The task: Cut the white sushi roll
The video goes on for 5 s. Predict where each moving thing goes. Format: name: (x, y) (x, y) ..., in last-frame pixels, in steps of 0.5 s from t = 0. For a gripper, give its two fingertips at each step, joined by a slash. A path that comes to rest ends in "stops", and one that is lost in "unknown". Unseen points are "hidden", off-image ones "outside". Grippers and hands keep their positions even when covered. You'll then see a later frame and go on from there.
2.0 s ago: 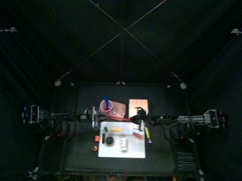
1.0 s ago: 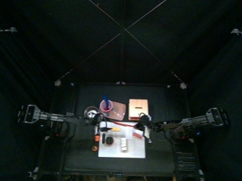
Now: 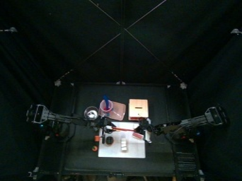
red plastic knife: (126, 130) (125, 131) (124, 138) (125, 139) (125, 140) (124, 140) (124, 138) (124, 136) stops
white sushi roll half: (123, 142) (123, 142) (123, 142) (123, 141) (123, 141) (123, 141) (123, 139) (123, 136) stops
white sushi roll half: (124, 148) (124, 148) (124, 148) (124, 148) (124, 148) (123, 147) (123, 145) (123, 143) stops
robot's left gripper: (116, 126)/(115, 134) (116, 130)/(115, 134) (116, 138)/(115, 142) (118, 140)/(117, 143) (118, 140)/(118, 144) (118, 140)/(118, 144) (119, 140)/(119, 143) (118, 136)/(118, 140) (116, 136)/(116, 140) (116, 135)/(115, 139) (117, 133)/(117, 137)
robot's right gripper: (135, 132)/(135, 131) (134, 133)/(134, 132) (134, 137)/(134, 137) (134, 138)/(135, 137) (134, 138)/(135, 138) (135, 139)/(135, 138) (135, 139)/(135, 138) (134, 135)/(134, 135) (133, 135)/(133, 135) stops

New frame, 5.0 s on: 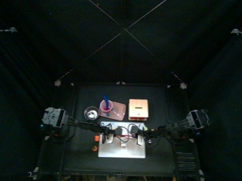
red plastic knife: (124, 136) (125, 133) (125, 132) (124, 136) (125, 137) (125, 138) (125, 138) (125, 135) (125, 137) (126, 141) (125, 143)
white sushi roll half: (123, 136) (123, 136) (123, 136) (123, 136) (123, 136) (123, 136) (123, 135) (123, 132) stops
robot's left gripper: (117, 133)/(117, 137) (117, 130)/(117, 133) (117, 128)/(117, 132) (118, 135)/(117, 139) (119, 138)/(118, 142) (118, 140)/(118, 143) (118, 139)/(118, 142) (119, 133)/(119, 137) (118, 138)/(117, 142) (117, 142)/(117, 146) (117, 143)/(116, 147)
robot's right gripper: (132, 136)/(132, 136) (131, 133)/(132, 132) (132, 133)/(132, 132) (134, 138)/(134, 137) (135, 139)/(135, 138) (135, 139)/(135, 139) (134, 138)/(134, 138) (134, 134)/(134, 134) (135, 139)/(135, 139) (135, 142)/(135, 142) (135, 143)/(135, 143)

